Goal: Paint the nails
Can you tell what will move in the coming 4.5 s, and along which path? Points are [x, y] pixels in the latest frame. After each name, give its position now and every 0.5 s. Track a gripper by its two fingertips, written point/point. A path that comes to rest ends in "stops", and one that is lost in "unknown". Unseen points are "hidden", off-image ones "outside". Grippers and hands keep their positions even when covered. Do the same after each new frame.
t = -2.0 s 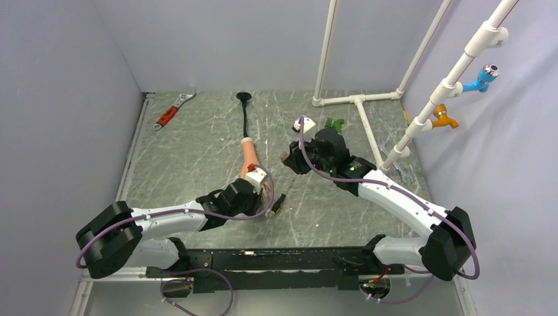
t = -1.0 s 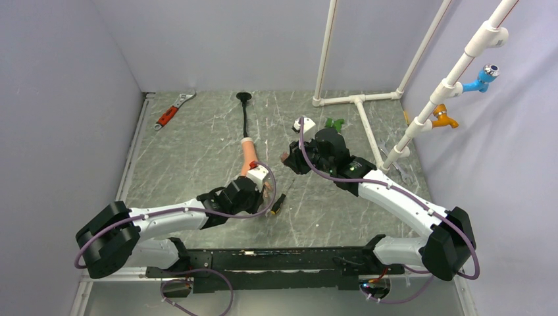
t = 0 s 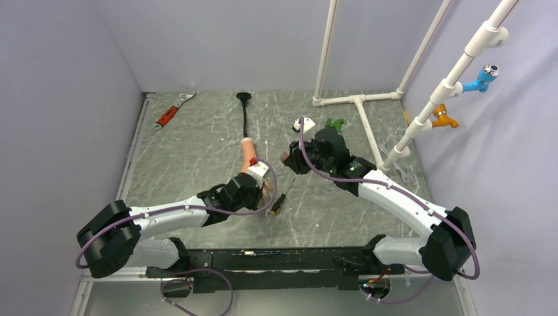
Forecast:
pink nail polish bottle: [285, 157] [285, 157] [285, 157] [285, 157] [285, 157] [285, 157] [283, 156] [280, 155] [276, 156] [269, 164]
robot's left gripper: [259, 193]/[261, 195] [260, 194]/[262, 195] [260, 197]/[263, 199] [260, 199]/[262, 201] [259, 201]/[261, 202] [260, 198]/[263, 199] [253, 181]/[256, 183] [235, 159]/[238, 161] [239, 141]/[241, 143] [245, 143]/[247, 145]
robot's right gripper: [285, 161]/[289, 158] [285, 161]/[289, 158] [285, 161]/[289, 158] [285, 161]/[289, 158] [285, 161]/[289, 158] [285, 161]/[289, 158] [284, 160]/[288, 156] [281, 157]/[285, 154] [276, 158]/[279, 154] [269, 169]/[271, 164]

